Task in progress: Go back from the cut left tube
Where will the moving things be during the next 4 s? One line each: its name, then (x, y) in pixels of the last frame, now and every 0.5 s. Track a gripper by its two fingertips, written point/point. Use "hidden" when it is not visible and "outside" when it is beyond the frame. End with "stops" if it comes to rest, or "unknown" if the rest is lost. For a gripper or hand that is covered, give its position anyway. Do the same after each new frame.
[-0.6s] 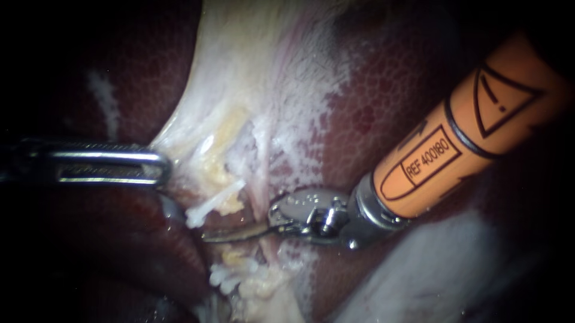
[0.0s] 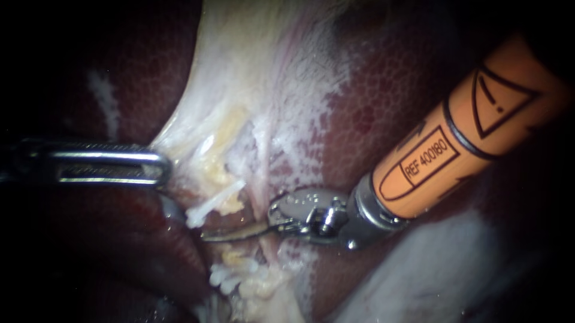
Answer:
pale gallbladder with clipped duct: (232, 100) (232, 100) (232, 100) (232, 100) (232, 100) (234, 99) (239, 99) (245, 99) (249, 99)
left gripper (forceps): (169, 161)/(167, 179) (169, 161)/(167, 178) (170, 161)/(168, 178) (170, 161)/(168, 177) (171, 160)/(169, 176) (175, 159)/(173, 175) (188, 160)/(186, 176) (202, 161)/(199, 176) (212, 161)/(209, 177)
right gripper (curved scissors): (200, 236)/(201, 240) (220, 235)/(227, 252) (240, 234)/(253, 265) (276, 223)/(293, 265) (317, 185)/(335, 238) (325, 165)/(338, 223) (330, 160)/(344, 218) (335, 155)/(349, 214) (339, 151)/(354, 211)

